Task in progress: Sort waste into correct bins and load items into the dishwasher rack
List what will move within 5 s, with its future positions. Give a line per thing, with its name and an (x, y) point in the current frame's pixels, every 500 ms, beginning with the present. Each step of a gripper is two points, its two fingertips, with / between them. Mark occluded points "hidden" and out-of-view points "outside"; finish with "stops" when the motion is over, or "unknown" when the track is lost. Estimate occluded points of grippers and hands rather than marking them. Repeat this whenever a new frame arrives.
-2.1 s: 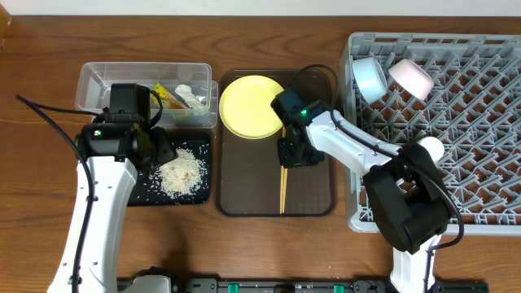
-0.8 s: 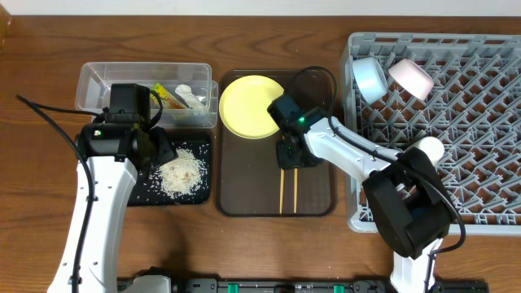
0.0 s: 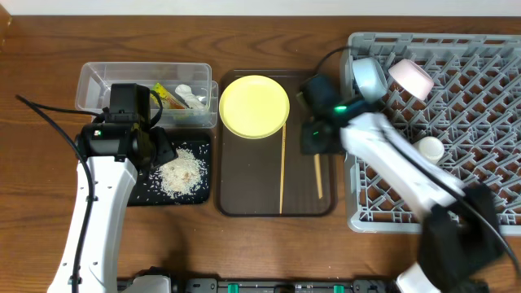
wooden chopstick: (316, 147) (375, 146) (361, 146) hidden hidden hidden hidden hidden hidden hidden hidden
wooden chopstick: (282, 167) (282, 167) (282, 167) (282, 167) (289, 165) (323, 156) (358, 148) (371, 148) (369, 151) (368, 154) (367, 155)
right gripper: (313, 144)/(318, 144) (372, 140)/(379, 140) (350, 139)/(359, 139) (313, 134)/(326, 133) (283, 162)/(295, 160) (318, 152)/(328, 151) (354, 142)/(361, 141) (358, 137)/(364, 138) (327, 127)/(334, 128) (296, 116)/(304, 119) (284, 117)/(289, 120)

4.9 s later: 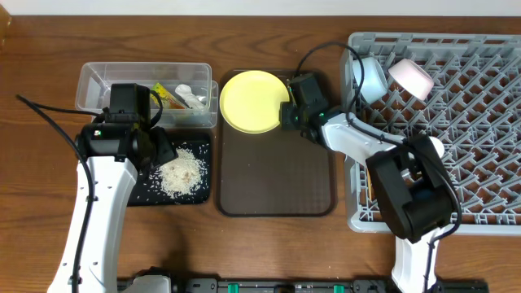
yellow plate: (254, 102) (260, 124) (294, 110) (400, 106) (402, 112) (403, 118) (405, 124) (402, 126) stops
left gripper: (130, 155)/(173, 155) (130, 155)/(173, 155) (130, 155)/(173, 155) (130, 155)/(173, 155) (130, 155)/(173, 155) (130, 155)/(173, 155) (130, 155)/(173, 155) (130, 155)/(174, 154) (132, 151)/(177, 151) (134, 158)/(182, 158) (130, 167)/(182, 166)
right gripper: (283, 115)/(289, 118) (287, 124)/(291, 126) (324, 111)/(328, 113) (415, 111)/(422, 112) (412, 116)/(418, 117) (408, 122)/(415, 123) (405, 127)/(412, 128) (392, 125)/(415, 126) (379, 123)/(420, 124) (390, 142)/(433, 139) (398, 164)/(446, 161)

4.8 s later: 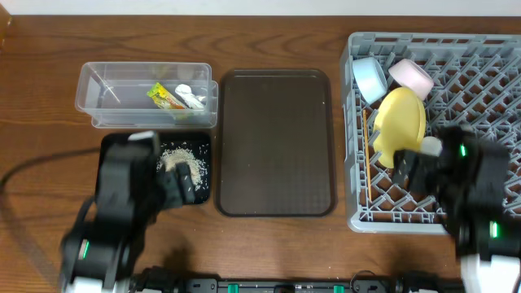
left gripper: (133, 165)/(183, 164) (126, 171)/(179, 171) (119, 177)/(174, 177) (118, 178)/(173, 177) (118, 178)/(173, 177) (118, 178)/(173, 177) (118, 180)/(173, 180) (122, 182)/(175, 180) (128, 179)/(180, 176) (134, 174)/(185, 171) (141, 170)/(190, 167)
right gripper: (397, 157)/(444, 153) (399, 178)/(449, 176) (401, 198)/(453, 199) (403, 174)/(454, 175) (395, 160)/(445, 162) (383, 165)/(431, 165) stops

